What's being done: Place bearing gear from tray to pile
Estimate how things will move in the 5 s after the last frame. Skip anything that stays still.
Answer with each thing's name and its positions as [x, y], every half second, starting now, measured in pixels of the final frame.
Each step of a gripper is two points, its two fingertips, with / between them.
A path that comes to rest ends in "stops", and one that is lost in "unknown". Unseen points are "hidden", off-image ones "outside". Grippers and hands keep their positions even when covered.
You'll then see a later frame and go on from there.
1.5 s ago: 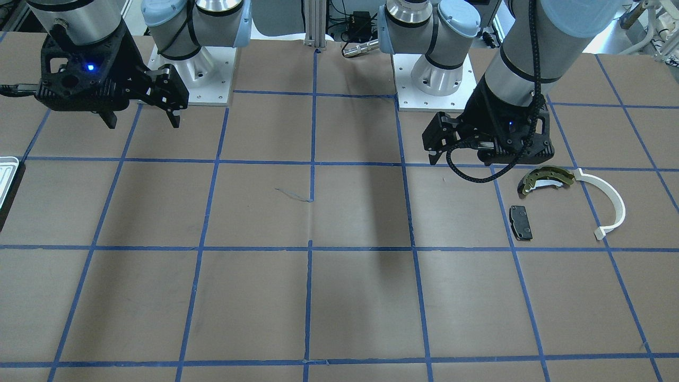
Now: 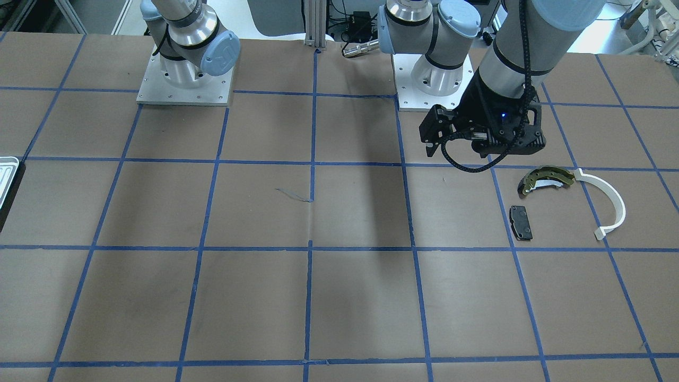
robot's left gripper: [477, 155]/[430, 154] [476, 155]/[428, 154] [475, 155]/[428, 154] [475, 156]/[428, 154] [475, 157]/[428, 156] [475, 159]/[428, 158] [476, 163]/[429, 162] [478, 163]/[430, 162] [479, 163]/[432, 163] [478, 164]/[430, 164] [480, 171]/[432, 171]
robot's right gripper: outside outside outside outside outside outside outside [35, 251]/[21, 253] [226, 243]/[214, 244] [330, 219]/[321, 219] [339, 221]/[325, 222]

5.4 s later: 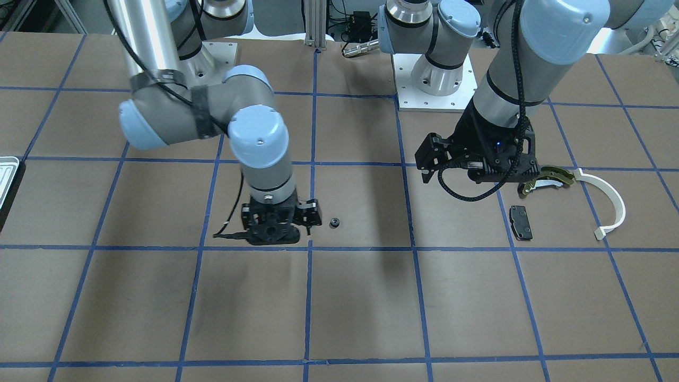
robot's left gripper: [471, 181]/[424, 181] [417, 204]/[372, 201] [366, 220]/[326, 215] [354, 225]/[318, 220] [348, 225]/[319, 220] [347, 223]/[322, 219] [344, 223]/[326, 220] [339, 224]/[330, 223] [357, 229]/[347, 228] [447, 240]/[437, 239] [540, 227]/[530, 227]
robot's right gripper: [305, 231]/[266, 233] [168, 240]/[117, 249] [61, 216]/[5, 233] [2, 183]/outside outside outside outside outside outside outside outside

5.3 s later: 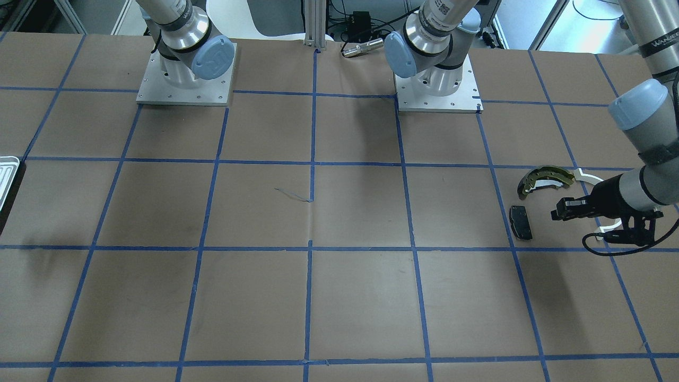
robot's left gripper: [559, 217]/[551, 217] [551, 219]/[543, 219] [546, 219]/[539, 218] [550, 216]/[542, 216] [557, 218]/[534, 218] [549, 224]/[511, 223] [482, 226]/[441, 222] [406, 222]/[365, 217] [369, 221]/[332, 215] [364, 221]/[332, 217] [359, 222]/[336, 220]
robot's right gripper: outside [53, 238]/[45, 241] [159, 246]/[152, 248] [270, 228]/[264, 229] [334, 216]/[328, 216] [348, 221]/[326, 220] [256, 213]/[210, 218] [190, 151]/[136, 158] [184, 140]/[129, 143] [182, 138]/[127, 137] [186, 138]/[133, 135]

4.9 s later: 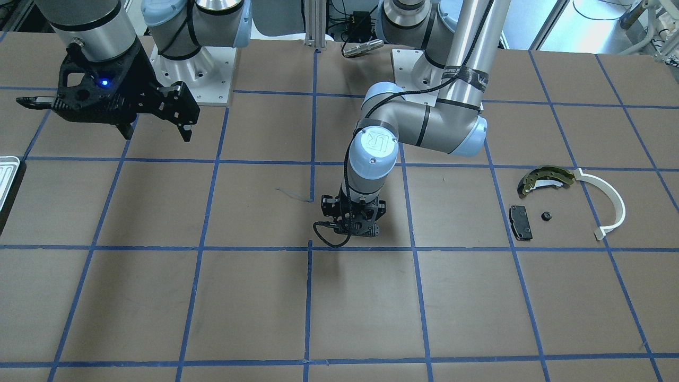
robot's left gripper: [360, 222]/[335, 220] [359, 222]/[336, 220] [354, 222]/[343, 221] [365, 224]/[356, 224] [442, 233]/[432, 233] [542, 230]/[532, 230] [575, 218]/[566, 218] [569, 215]/[561, 215] [566, 212]/[559, 213] [565, 212]/[556, 213] [581, 213]/[558, 214]
robot's right gripper: [186, 137]/[133, 135] [184, 141]/[130, 138] [183, 141]/[130, 137] [184, 140]/[130, 137] [191, 138]/[136, 136] [177, 139]/[120, 135] [174, 139]/[117, 135] [176, 139]/[120, 135] [178, 139]/[121, 135] [178, 135]/[122, 131] [179, 133]/[122, 129]

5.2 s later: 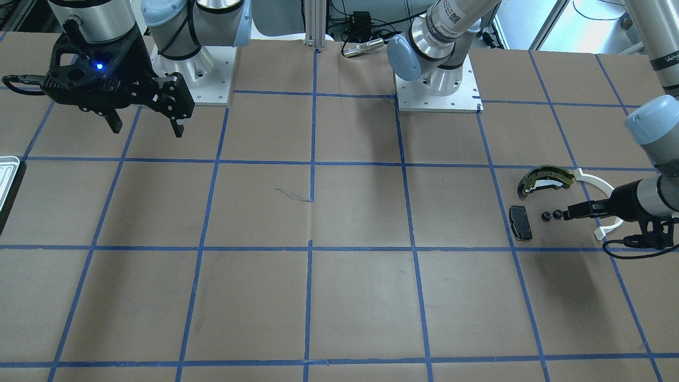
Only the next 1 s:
robot's left gripper: [594, 215]/[564, 216] [588, 217]/[545, 214] [529, 192]/[478, 186]

